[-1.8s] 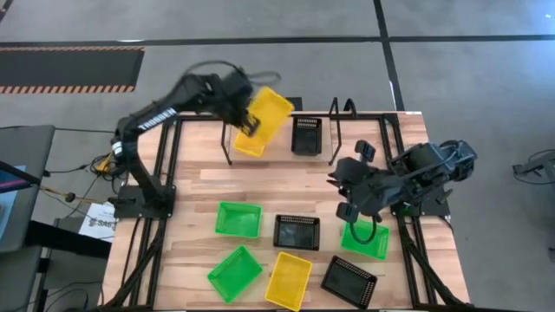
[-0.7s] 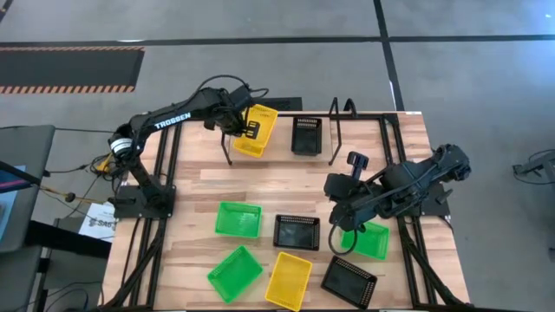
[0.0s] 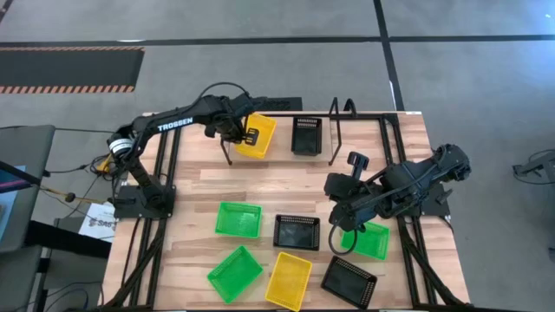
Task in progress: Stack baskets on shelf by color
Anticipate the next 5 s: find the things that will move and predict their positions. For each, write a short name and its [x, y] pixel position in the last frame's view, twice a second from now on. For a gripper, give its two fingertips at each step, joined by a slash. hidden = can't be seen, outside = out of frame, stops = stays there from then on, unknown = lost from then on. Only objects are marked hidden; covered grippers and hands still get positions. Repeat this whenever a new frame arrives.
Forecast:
robot's left gripper: [239, 142]/[239, 142] [241, 142]/[241, 142] [240, 134]/[245, 136] [245, 144]/[247, 145] [231, 167]/[231, 167] [215, 179]/[215, 180] [214, 179]/[215, 180] [214, 179]/[215, 180] [215, 176]/[215, 177] stops
robot's right gripper: [328, 183]/[328, 183] [328, 183]/[328, 183] [329, 184]/[329, 184] [329, 185]/[329, 185] [325, 192]/[326, 190] [300, 218]/[301, 213] [293, 221]/[294, 214] [292, 226]/[291, 216] [294, 224]/[295, 213] [284, 219]/[284, 208] [289, 216]/[289, 206]

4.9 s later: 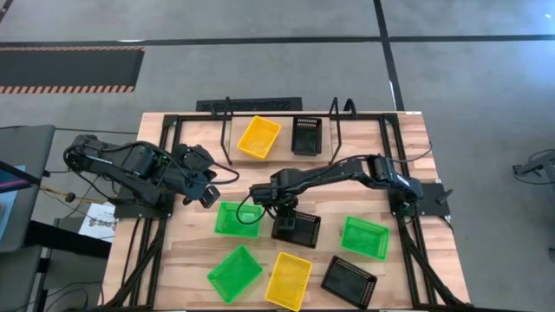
black basket: [296, 229] [296, 228] [297, 216] [294, 168] [296, 123] [296, 119] [297, 117] [301, 119] [304, 123] [304, 132] [303, 139]
robot's right gripper: [287, 215]/[288, 206] [289, 217]/[290, 210] [291, 207]/[291, 206] [292, 148]/[292, 148] [313, 99]/[313, 99] [306, 102]/[306, 102] [308, 101]/[308, 101] [315, 102]/[315, 102] [313, 116]/[313, 116] [315, 130]/[315, 130] [313, 129]/[317, 129]

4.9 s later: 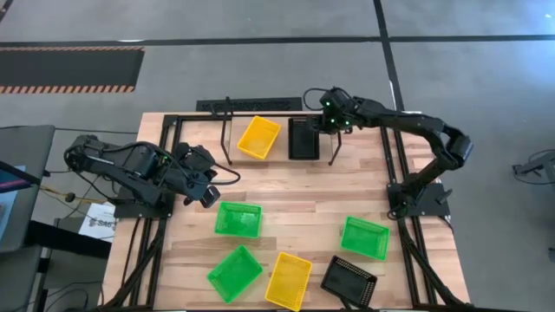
black basket: [349, 282] [349, 282] [349, 282] [349, 282] [349, 282] [349, 282] [348, 283] [336, 260] [310, 181] [300, 129] [291, 129]
robot's right gripper: [314, 129]/[316, 130] [309, 118]/[317, 118] [320, 163]/[326, 159] [337, 234]/[344, 227] [341, 276]/[346, 268] [347, 272]/[352, 260] [344, 270]/[348, 261] [341, 257]/[341, 256] [318, 166]/[319, 166] [320, 111]/[320, 111] [296, 116]/[296, 116]

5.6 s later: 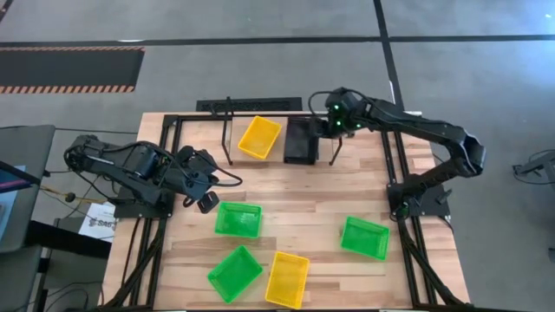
black basket: [303, 141] [303, 141] [302, 136] [297, 124] [294, 116] [293, 114] [293, 114] [294, 115] [297, 120] [301, 125] [303, 128]
black basket: [301, 141] [303, 142] [303, 138] [302, 126] [303, 115] [306, 106] [298, 106] [298, 108] [300, 114] [303, 120] [303, 126]
black basket: [303, 142] [303, 142] [302, 137] [297, 125] [294, 117] [293, 115] [293, 115] [294, 116] [297, 121] [301, 125] [303, 129]
robot's right gripper: [312, 134]/[312, 134] [315, 134]/[315, 134] [314, 133]/[314, 133] [310, 115]/[310, 115] [310, 107]/[310, 107] [315, 97]/[315, 97] [305, 93]/[305, 93] [300, 94]/[300, 94] [304, 96]/[304, 96] [308, 109]/[308, 109] [308, 110]/[309, 108]

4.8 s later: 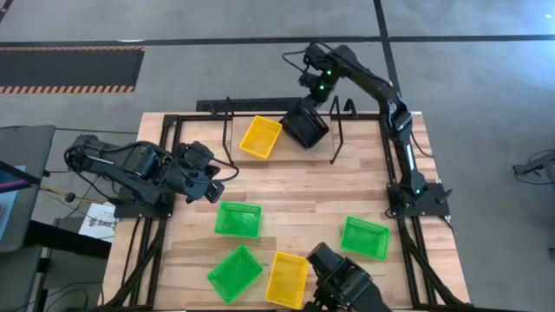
black basket: [304, 123] [303, 127] [303, 127] [303, 128] [303, 129] [297, 136] [297, 136] [301, 134] [304, 134] stops
robot's right gripper: [307, 111]/[307, 111] [311, 104]/[313, 102] [309, 121]/[309, 121] [307, 134]/[307, 134] [300, 144]/[300, 144] [288, 145]/[288, 145] [299, 129]/[299, 129] [312, 125]/[312, 125] [311, 131]/[311, 131] [313, 147]/[313, 147] [322, 150]/[322, 150]

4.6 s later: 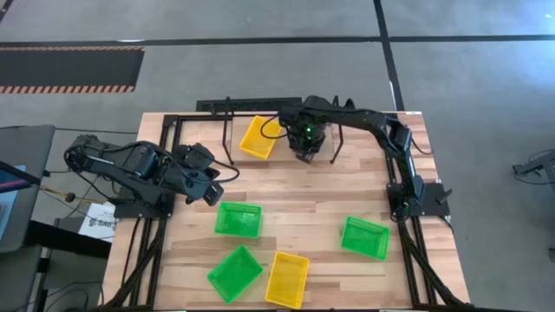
yellow basket: [260, 137] [260, 137] [260, 137] [260, 137] [260, 137] [260, 137] [260, 137] [262, 138] [268, 142] [272, 144] [272, 144]
yellow basket: [260, 139] [260, 139] [260, 139] [260, 139] [260, 139] [260, 139] [260, 139] [262, 140] [268, 144] [272, 146] [272, 146]
robot's left gripper: [218, 173]/[219, 173] [218, 174]/[219, 175] [216, 174]/[217, 175] [228, 189]/[229, 190] [230, 198]/[230, 201] [221, 200]/[221, 200] [224, 198]/[224, 198] stops
robot's right gripper: [317, 149]/[317, 149] [324, 148]/[324, 148] [327, 142]/[327, 142] [322, 160]/[323, 159] [298, 169]/[298, 169] [269, 145]/[269, 145] [260, 145]/[260, 145] [264, 151]/[264, 151] [279, 149]/[279, 149] [270, 141]/[270, 141] [277, 127]/[277, 127]

